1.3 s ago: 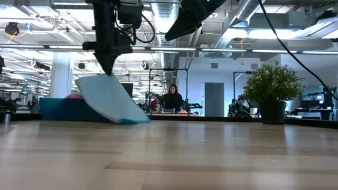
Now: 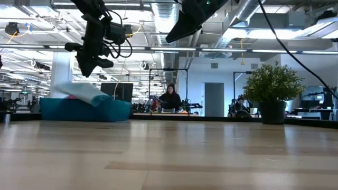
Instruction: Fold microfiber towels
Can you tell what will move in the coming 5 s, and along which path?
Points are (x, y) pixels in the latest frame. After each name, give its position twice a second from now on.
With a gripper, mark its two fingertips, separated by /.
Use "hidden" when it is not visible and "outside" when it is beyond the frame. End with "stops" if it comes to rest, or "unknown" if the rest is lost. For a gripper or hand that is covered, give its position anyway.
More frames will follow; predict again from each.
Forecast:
robot's left gripper: (85, 76)/(86, 77) (85, 78)/(89, 80) (103, 56)/(103, 56) (105, 26)/(105, 26) (98, 29)/(98, 29) (87, 32)/(87, 32) (92, 47)/(92, 47) (95, 53)/(95, 53) stops
robot's right gripper: (167, 41)/(168, 42) (171, 33)/(172, 34) outside/(212, 0) outside outside outside (279, 4)/(279, 4) (273, 18)/(273, 19) (271, 39)/(271, 40) (269, 42)/(267, 44) (267, 44)/(266, 46)

